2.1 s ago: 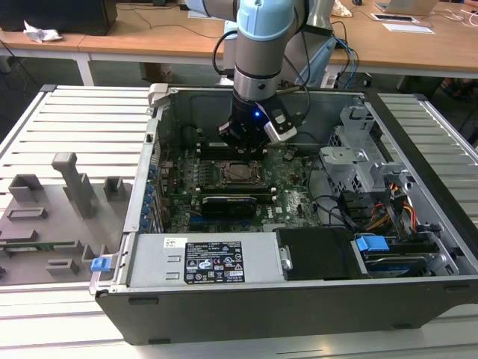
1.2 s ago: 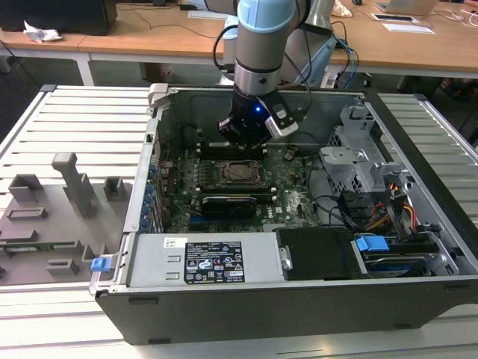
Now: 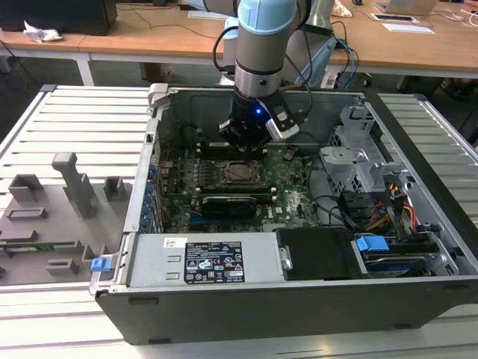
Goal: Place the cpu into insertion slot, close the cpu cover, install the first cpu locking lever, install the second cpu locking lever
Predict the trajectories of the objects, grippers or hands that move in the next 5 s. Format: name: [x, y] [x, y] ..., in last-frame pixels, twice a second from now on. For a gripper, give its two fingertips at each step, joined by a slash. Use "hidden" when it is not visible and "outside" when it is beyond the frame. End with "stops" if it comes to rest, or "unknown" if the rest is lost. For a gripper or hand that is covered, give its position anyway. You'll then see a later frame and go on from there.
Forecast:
gripper: [246, 160]/[246, 160] [246, 161]/[246, 161] [247, 162]/[246, 162] [247, 161]/[247, 161] [248, 156]/[247, 156] [248, 162]/[248, 162] [249, 167]/[249, 167] [249, 171]/[249, 171] [250, 175]/[250, 175] [250, 179]/[250, 179] [245, 180]/[245, 180]

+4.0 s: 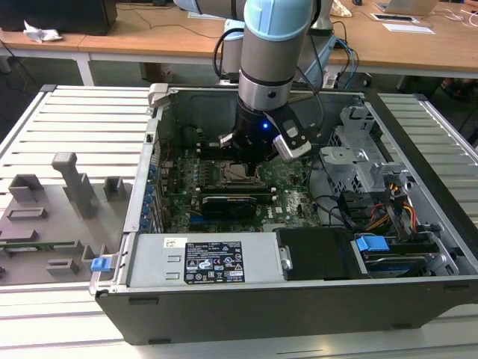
gripper: [250, 175]/[250, 175] [250, 179]/[250, 179] [245, 180]/[245, 180] [236, 181]/[236, 181] [234, 183]/[234, 183] [230, 184]/[229, 184] [227, 185]/[226, 185] [225, 186]/[224, 186] stops

